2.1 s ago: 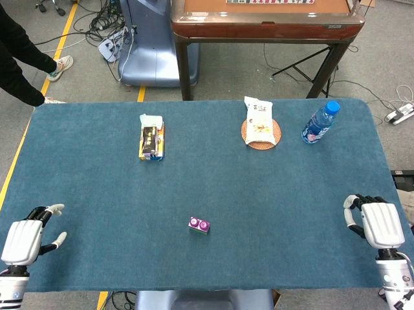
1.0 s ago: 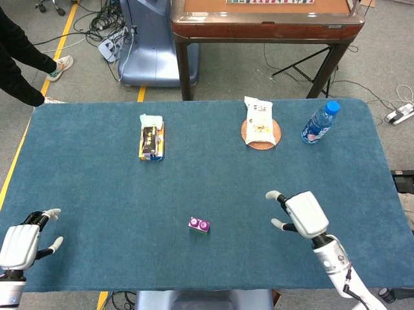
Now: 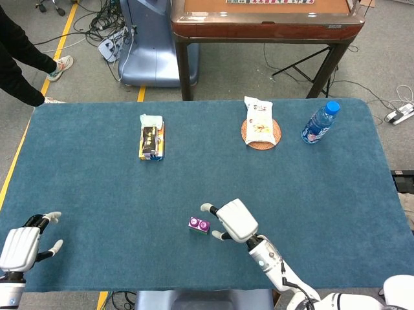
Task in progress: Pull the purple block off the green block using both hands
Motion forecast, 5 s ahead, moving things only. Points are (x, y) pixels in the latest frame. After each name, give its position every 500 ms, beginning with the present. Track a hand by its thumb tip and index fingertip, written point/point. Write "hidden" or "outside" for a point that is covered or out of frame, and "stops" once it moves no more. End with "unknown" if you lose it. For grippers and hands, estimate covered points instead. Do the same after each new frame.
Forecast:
right hand: (213, 232)/(201, 209) (204, 235)/(189, 209) (202, 234)/(185, 206) (208, 231)/(193, 203) (215, 231)/(200, 202) (215, 232)/(202, 203) (219, 228)/(208, 200) (216, 230)/(206, 206) (214, 233)/(206, 214) (213, 233)/(206, 216) (210, 230)/(205, 217)

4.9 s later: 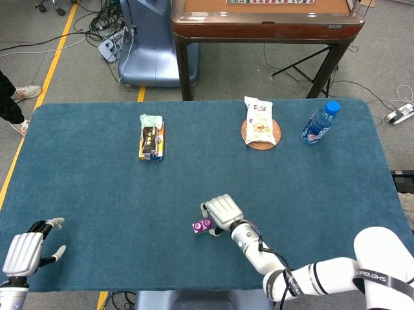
purple block: (202, 225) (201, 225) (201, 219) (209, 200) (206, 188) (195, 187) (185, 190) (183, 191) (182, 192) (186, 190) (201, 188)
green block: (203, 229) (202, 229) (202, 221) (206, 202) (200, 189) (189, 189) (180, 192) (177, 194) (176, 194) (175, 196) (176, 204)
left hand: (65, 247)/(63, 220) (65, 247)/(64, 220) (72, 240)/(70, 212) (114, 223)/(110, 189) (151, 207)/(148, 175) (168, 205)/(166, 174) (177, 204)/(175, 177) (177, 202)/(173, 184) (178, 202)/(170, 188) (177, 204)/(168, 191) (177, 211)/(169, 198)
right hand: (210, 231)/(206, 217) (208, 230)/(205, 217) (208, 223)/(206, 211) (216, 206)/(214, 191) (212, 194)/(211, 179) (202, 194)/(200, 179) (192, 196)/(190, 181) (189, 197)/(188, 183) (188, 197)/(187, 183) (192, 196)/(190, 182) (206, 195)/(205, 181)

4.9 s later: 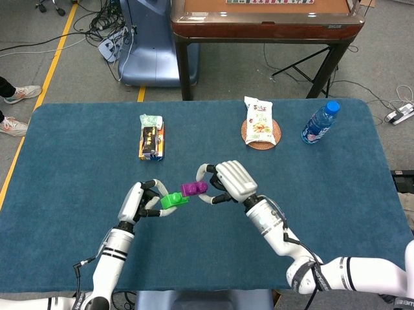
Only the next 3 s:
purple block: (194, 188) (218, 187) (233, 184) (234, 179) stops
green block: (175, 200) (180, 213) (175, 216) (168, 211) stops
left hand: (176, 207)/(167, 195) (180, 221)/(173, 207) (182, 224)/(181, 201) (163, 223)/(163, 189) (106, 220)/(102, 183) (66, 233)/(61, 195) (61, 241)/(59, 203)
right hand: (199, 195)/(198, 181) (224, 193)/(223, 180) (231, 200)/(225, 171) (248, 202)/(239, 166) (285, 205)/(279, 167) (321, 216)/(322, 180) (347, 218)/(353, 183)

